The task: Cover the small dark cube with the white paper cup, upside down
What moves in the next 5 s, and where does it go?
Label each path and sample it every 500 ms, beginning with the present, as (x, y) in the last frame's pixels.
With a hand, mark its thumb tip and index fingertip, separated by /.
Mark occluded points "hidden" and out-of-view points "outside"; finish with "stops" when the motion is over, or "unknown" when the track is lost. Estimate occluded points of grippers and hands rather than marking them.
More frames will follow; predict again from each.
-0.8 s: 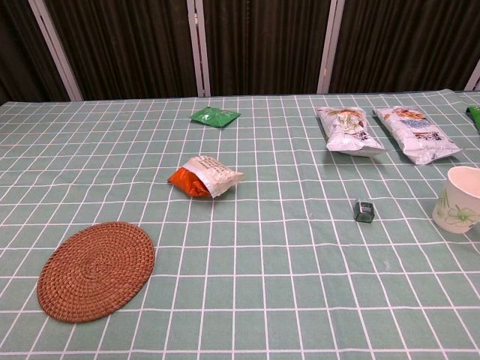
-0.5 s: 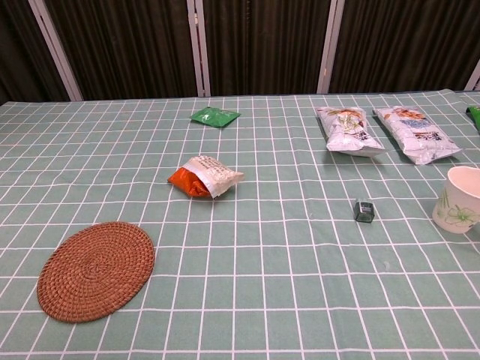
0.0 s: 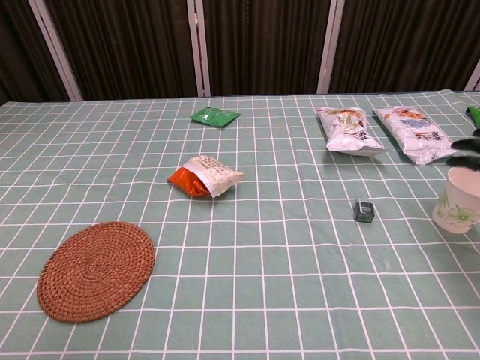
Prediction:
white paper cup with flower print: (461, 200) (461, 200) (462, 198) (460, 196) (443, 192) (438, 213) (440, 219) (441, 220) (441, 220) (443, 220) (435, 203)
silver robot hand with black fingers: (478, 196)/(446, 162) (465, 231)/(398, 211) (471, 224)/(414, 202) (476, 215)/(423, 189) (463, 207)/(407, 167) (448, 232)/(402, 189) (473, 222)/(403, 178) (459, 227)/(387, 192) (440, 236)/(371, 210) (446, 237)/(381, 213) (446, 222)/(388, 192)

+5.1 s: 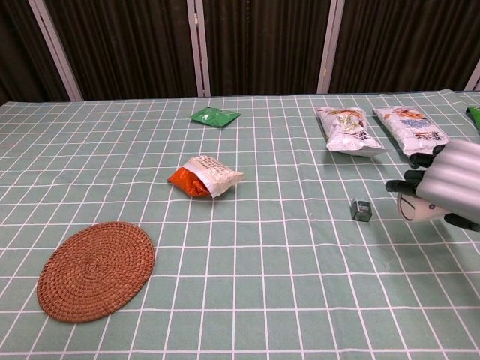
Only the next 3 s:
white paper cup with flower print: (433, 199) (393, 172) (364, 170) (354, 172) (363, 190) (365, 195) (365, 195)
silver robot hand with black fingers: (445, 218)/(387, 187) (390, 189)/(359, 142) (359, 185)/(340, 139) (350, 188)/(336, 138) (358, 203)/(341, 141) (371, 194)/(355, 118) outside

